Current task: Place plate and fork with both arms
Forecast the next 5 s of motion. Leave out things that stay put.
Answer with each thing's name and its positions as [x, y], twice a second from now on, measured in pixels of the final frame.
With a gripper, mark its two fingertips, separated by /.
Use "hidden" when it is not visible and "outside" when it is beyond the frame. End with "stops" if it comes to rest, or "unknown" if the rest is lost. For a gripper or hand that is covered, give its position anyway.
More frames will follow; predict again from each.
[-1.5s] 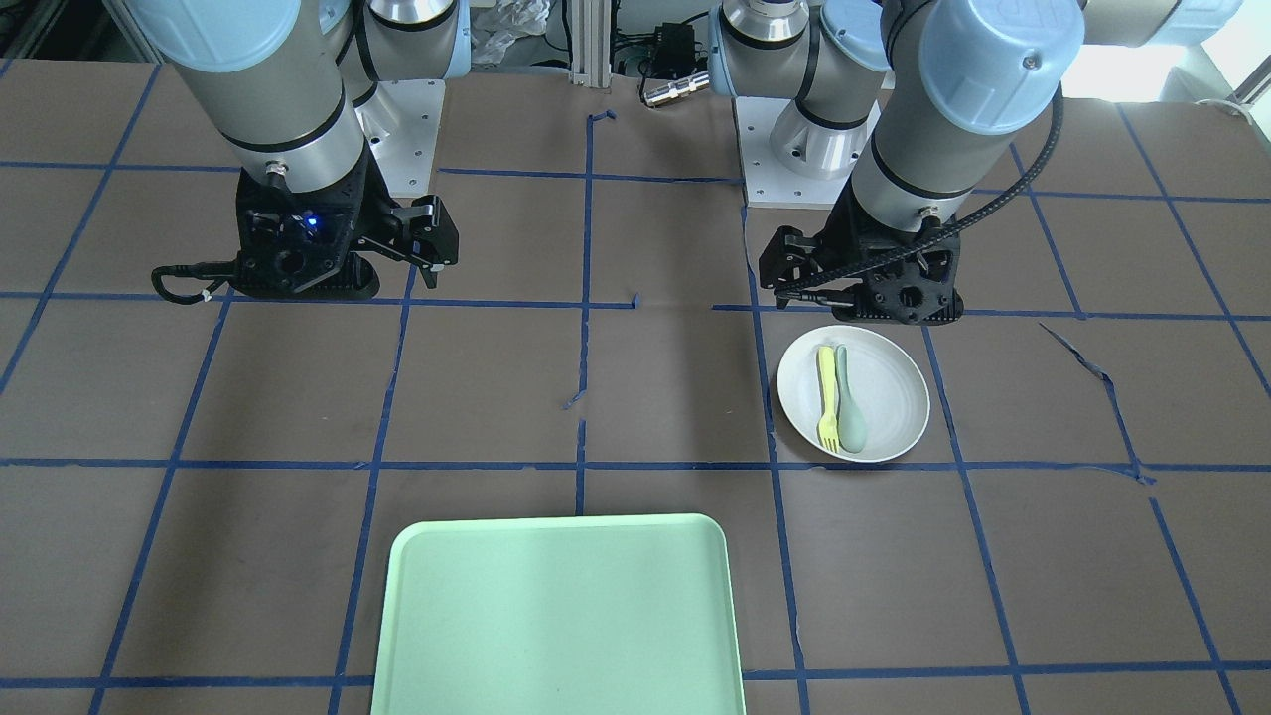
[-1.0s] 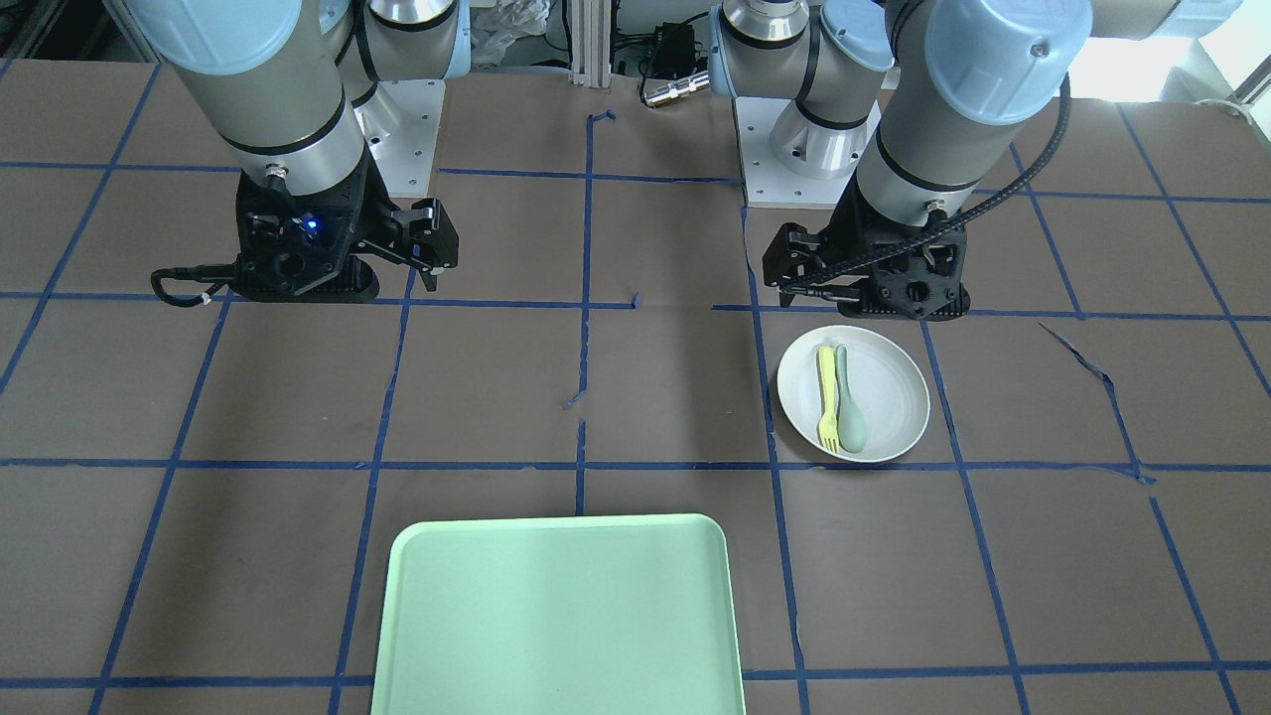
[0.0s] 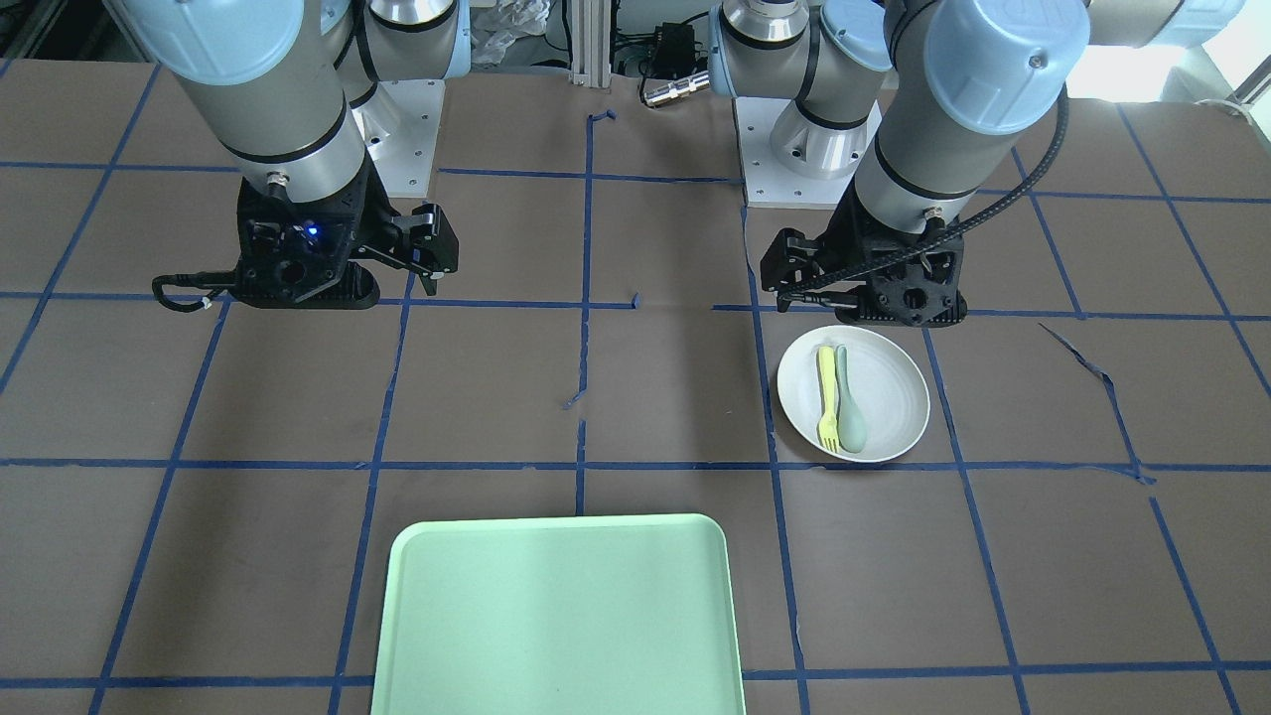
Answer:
white round plate: [852, 393] [852, 393] [852, 393] [852, 393] [852, 393] [852, 393] [852, 393] [852, 393] [864, 404] [885, 424] [818, 477]
yellow plastic fork: [828, 397] [828, 397] [828, 397] [828, 397] [828, 397] [828, 397] [828, 397] [828, 397] [838, 409] [855, 431] [788, 486]
pale green spoon: [848, 401] [848, 401] [848, 401] [848, 401] [848, 401] [848, 401] [848, 401] [848, 401] [859, 411] [878, 428] [813, 481]
robot's left gripper: [873, 307]/[784, 306] [874, 312]/[785, 311] [875, 313]/[786, 311] [886, 316]/[798, 316] [979, 352]/[903, 357] [1008, 347]/[944, 353] [954, 365]/[902, 366] [940, 383]/[894, 382] [920, 390]/[910, 389] [955, 403]/[953, 403] [918, 451]/[916, 452]
robot's right gripper: [430, 288]/[331, 288] [430, 289]/[331, 288] [431, 291]/[332, 290] [432, 296]/[334, 295] [430, 299]/[334, 298] [432, 306]/[339, 304] [431, 314]/[338, 313] [429, 315]/[338, 313] [426, 317]/[333, 314] stops

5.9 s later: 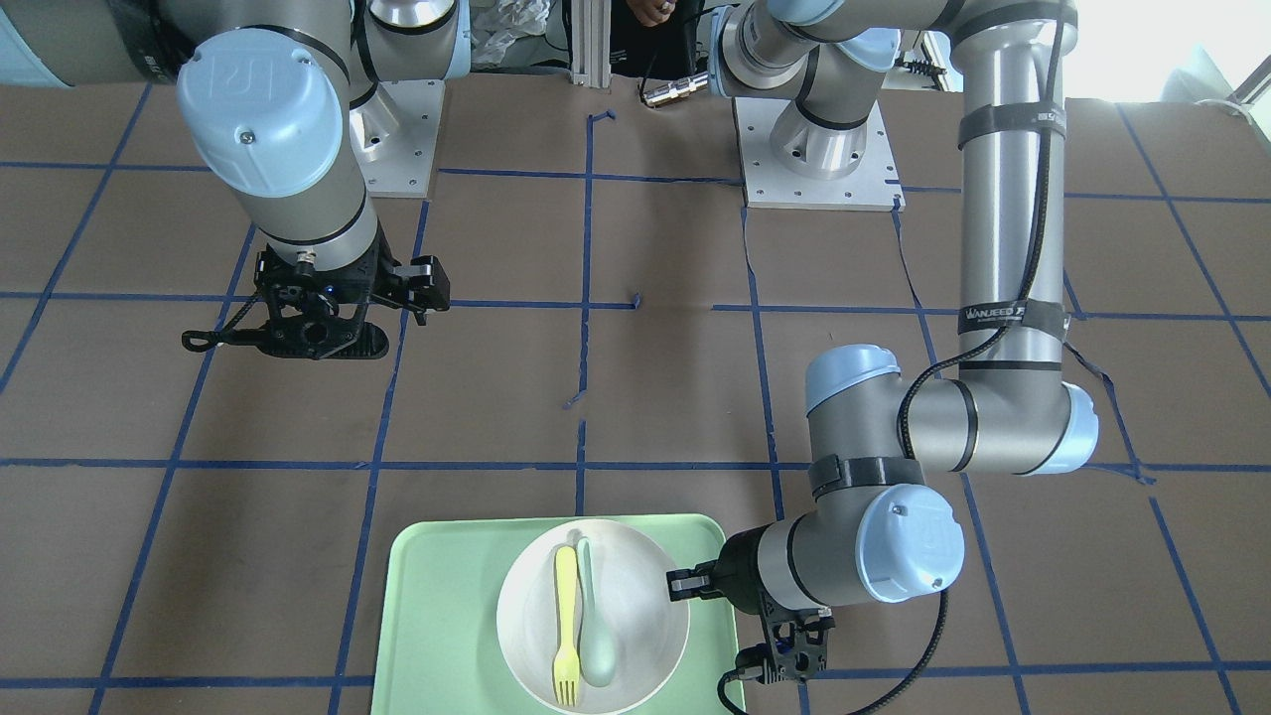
white round plate: [592, 616] [569, 616] [556, 620] stops
yellow plastic fork: [566, 626] [544, 624] [530, 628] [530, 628] [530, 628] [530, 628] [530, 628] [530, 628] [530, 628] [529, 628] [520, 630]
pale green spoon: [594, 618] [571, 616] stops
robot's left gripper: [679, 585]/[677, 586] [654, 586]/[651, 586] [653, 609]/[633, 611] [725, 575]/[656, 584] [826, 467]/[745, 470] [913, 408]/[828, 409] [917, 400]/[834, 400] stops
robot's right gripper: [419, 318]/[327, 316] [419, 318]/[328, 316] [420, 328]/[328, 326] [436, 418]/[343, 418] [498, 539]/[407, 540] [514, 598]/[460, 597] [534, 622]/[494, 618] [539, 622]/[501, 618] [545, 619]/[508, 615] [544, 618]/[510, 614] [530, 616]/[523, 615]

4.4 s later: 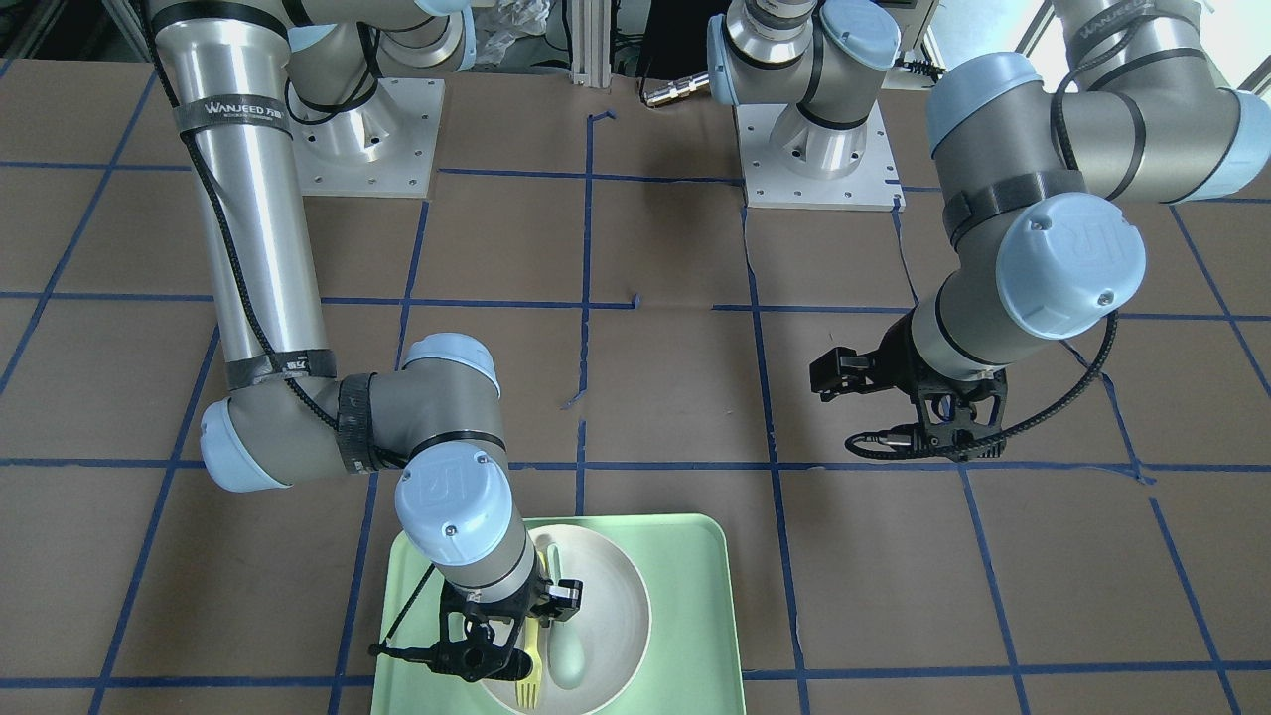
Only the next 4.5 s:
yellow plastic fork: [530, 628] [523, 629] [486, 631] [446, 632] [437, 635] stops
robot's left gripper: [908, 393]/[827, 393] [911, 393]/[830, 393] [913, 393]/[832, 393] [914, 393]/[833, 393] [911, 393]/[831, 393] [911, 393]/[830, 392] [914, 392]/[832, 392] [921, 370]/[837, 379] [908, 348]/[821, 357] [909, 330]/[820, 336]
robot's right gripper: [545, 618]/[509, 614] [531, 616]/[524, 615] [519, 616]/[511, 615] [459, 621]/[451, 621] [458, 620]/[450, 621] [449, 617]/[391, 626] [408, 546]/[315, 557] [393, 410]/[293, 410] [420, 332]/[320, 330] [433, 319]/[334, 317]

